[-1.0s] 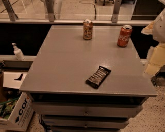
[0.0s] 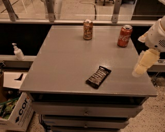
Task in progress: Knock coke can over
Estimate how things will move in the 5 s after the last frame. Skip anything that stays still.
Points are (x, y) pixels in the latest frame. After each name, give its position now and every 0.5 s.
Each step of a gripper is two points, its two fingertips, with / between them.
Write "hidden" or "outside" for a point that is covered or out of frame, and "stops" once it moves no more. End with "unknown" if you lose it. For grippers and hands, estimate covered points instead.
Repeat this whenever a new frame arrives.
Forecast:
robot gripper: (135, 75)/(139, 39) (134, 70)/(142, 38) (132, 64)/(142, 33) (131, 59)/(142, 30) (132, 57)/(143, 30) (130, 58)/(142, 33) (127, 57)/(140, 35) (124, 54)/(138, 36) (121, 51)/(136, 35) (119, 48)/(133, 33) (117, 46)/(130, 31)

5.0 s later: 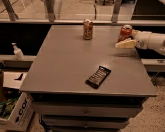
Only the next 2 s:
red coke can: (125, 36) (123, 36) (119, 38) (107, 42) (103, 44)
robot gripper: (117, 46)/(130, 31) (115, 46)/(128, 31) (116, 46)/(125, 29) (117, 47)/(124, 27) (118, 49)/(124, 27)

